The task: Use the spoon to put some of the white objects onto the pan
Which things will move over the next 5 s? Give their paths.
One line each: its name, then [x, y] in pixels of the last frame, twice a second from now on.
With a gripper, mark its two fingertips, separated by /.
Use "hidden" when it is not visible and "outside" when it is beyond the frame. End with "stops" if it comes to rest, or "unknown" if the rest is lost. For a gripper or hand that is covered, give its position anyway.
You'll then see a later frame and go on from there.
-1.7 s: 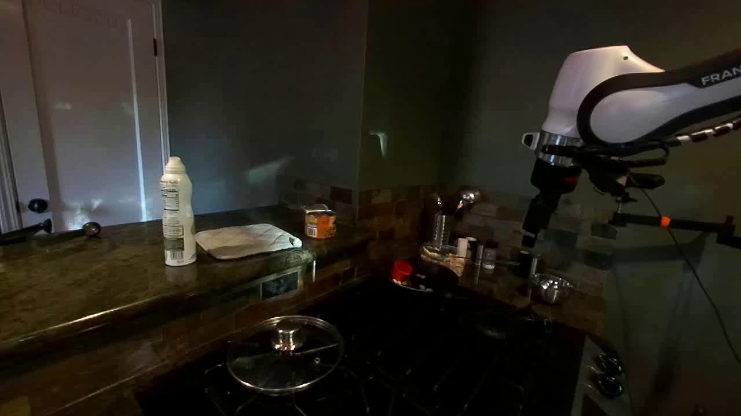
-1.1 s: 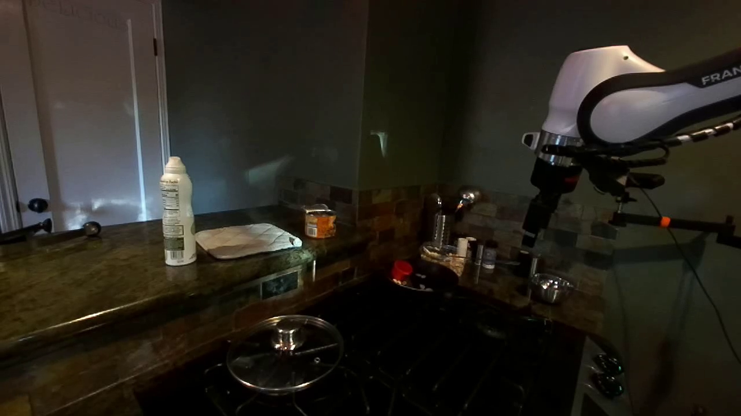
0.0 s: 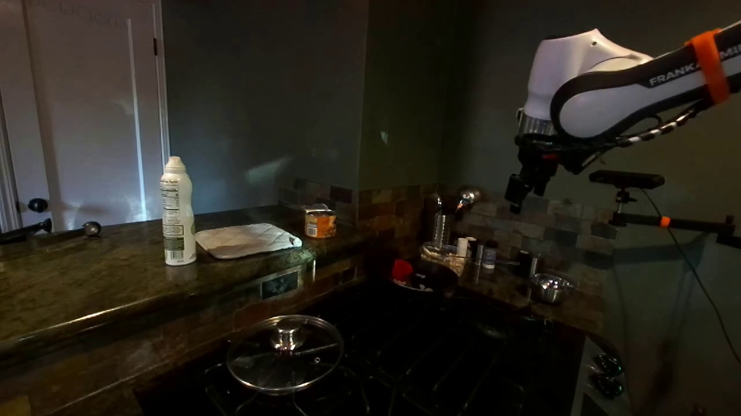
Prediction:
gripper: [536, 192]/[515, 210] [530, 197]/[512, 217] [526, 202]/[509, 223] [509, 223]/[499, 245] [496, 232]/[488, 255] [490, 229]/[484, 252] [483, 245]/[478, 267] [480, 247]/[475, 267] [478, 248]/[476, 255] [477, 247]/[477, 248] [487, 234]/[487, 235]

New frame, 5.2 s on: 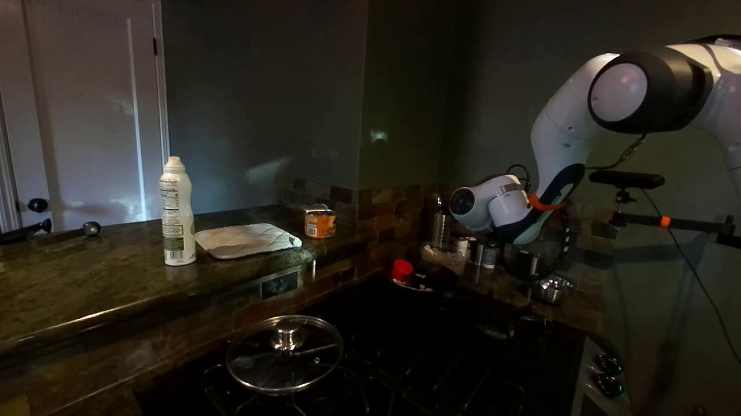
metal serving spoon: [467, 247] [465, 244] [462, 244] [461, 244] [459, 247] [456, 249] [456, 253] [452, 252] stops
clear plastic container of white pieces: [443, 260] [443, 260] [443, 260] [443, 260] [443, 260] [443, 260] [441, 259] [434, 256] [430, 254] stops
small portion of white popcorn-like pieces: [440, 260] [440, 260] [440, 260] [440, 260] [440, 260] [438, 258] [435, 257] [428, 254] [424, 252] [421, 249] [421, 247]
gripper: [498, 234]/[498, 235] [501, 230]/[501, 231] [498, 221]/[499, 222] [489, 214]/[490, 215] [481, 213]/[482, 213] [474, 218]/[475, 218] [472, 226]/[473, 226] [468, 237]/[469, 238] [459, 245]/[459, 246] stops

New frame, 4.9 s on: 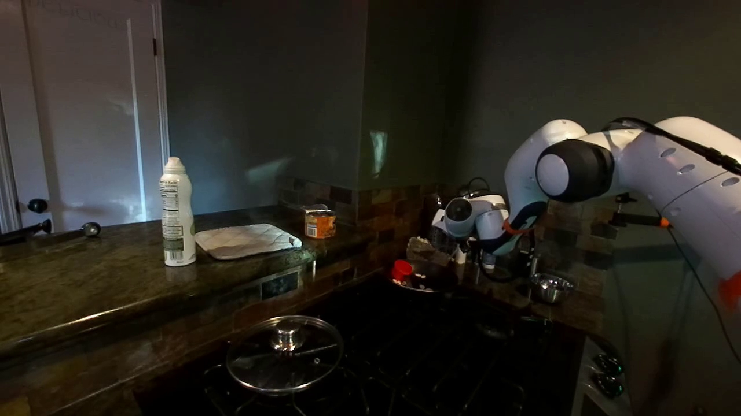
metal serving spoon: [450, 250] [451, 250] [452, 248] [453, 245] [455, 242] [456, 240] [455, 237] [452, 238] [454, 241] [443, 236] [429, 230]
small portion of white popcorn-like pieces: [420, 246] [422, 249] [424, 249] [428, 246] [429, 242] [430, 240] [430, 239] [427, 240] [427, 243] [415, 238] [401, 232]
gripper: [460, 242]/[460, 243] [468, 246]/[468, 246] [473, 242]/[473, 242] [473, 238]/[473, 238] [472, 235]/[472, 235] [474, 236]/[474, 236] [475, 235]/[475, 236] [470, 234]/[470, 234] [470, 237]/[471, 237] [455, 226]/[455, 227] [446, 223]/[447, 224]

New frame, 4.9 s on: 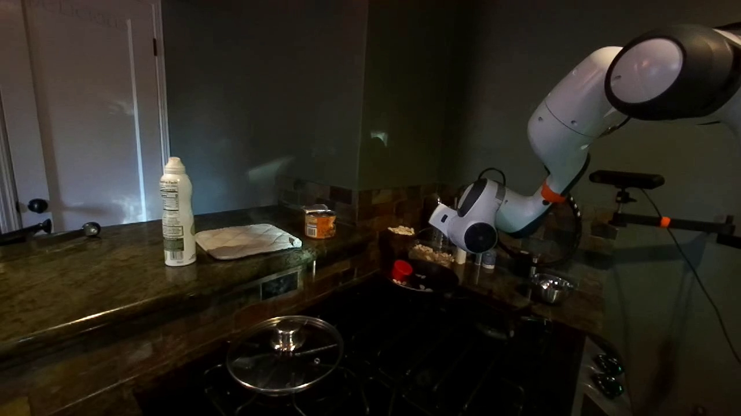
metal serving spoon: [428, 229] [431, 235] [431, 236] [431, 236] [428, 234] [427, 232] [432, 235] [437, 238] [439, 238] [439, 238] [447, 244]
small portion of white popcorn-like pieces: [401, 230] [403, 237] [403, 238] [402, 237] [400, 236] [399, 235] [403, 237] [406, 240] [408, 239] [408, 240] [415, 246]
gripper: [445, 222]/[445, 223] [449, 226]/[449, 227] [448, 227]/[449, 228] [448, 227]/[448, 228] [446, 227]/[446, 227] [445, 222]/[445, 222] [451, 226]/[451, 227] [454, 226]/[455, 227] [456, 226]/[456, 227] [456, 227]/[457, 228] [461, 235]/[461, 236]

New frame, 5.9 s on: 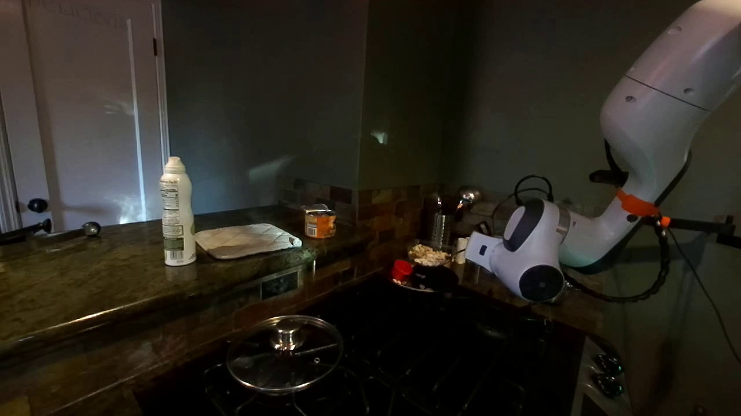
metal serving spoon: [460, 254] [461, 252] [461, 251] [463, 247] [475, 232] [473, 220] [448, 210] [423, 199] [359, 172] [300, 160] [286, 150]
small portion of white popcorn-like pieces: [428, 258] [425, 267] [422, 276] [418, 283] stops
gripper: [479, 238]/[479, 239] [478, 233]/[479, 234] [469, 214]/[470, 215] [469, 207]/[470, 208] [499, 195]/[499, 196] [492, 204]/[493, 205] [448, 194]/[448, 195] [446, 192]/[446, 193] [382, 151]/[382, 152] [321, 135]/[321, 136] [315, 130]/[316, 131]

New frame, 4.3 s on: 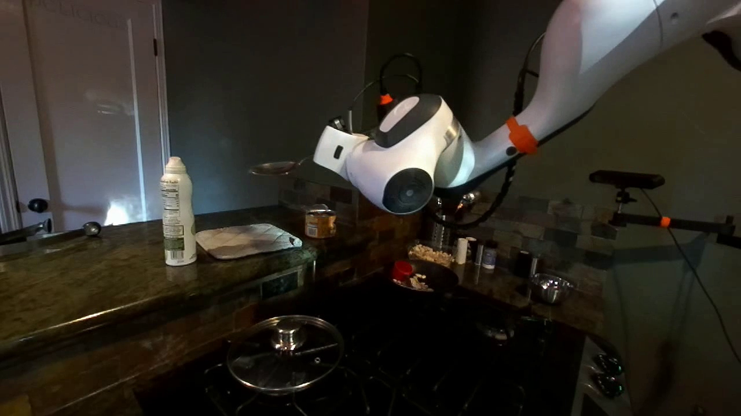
metal serving spoon: [304, 163] [291, 153] [268, 172] [243, 202] [239, 193] [231, 190] [214, 194] [204, 199] [217, 191] [218, 201] [225, 206]
gripper: [332, 138]/[332, 139] [319, 133]/[319, 135] [305, 154]/[306, 155] [271, 189]/[271, 190] [283, 179]/[284, 181] [273, 181]/[273, 182] [257, 192]/[257, 193] [244, 207]/[244, 208] [258, 198]/[257, 199] [251, 213]/[251, 214] [257, 214]/[256, 215]

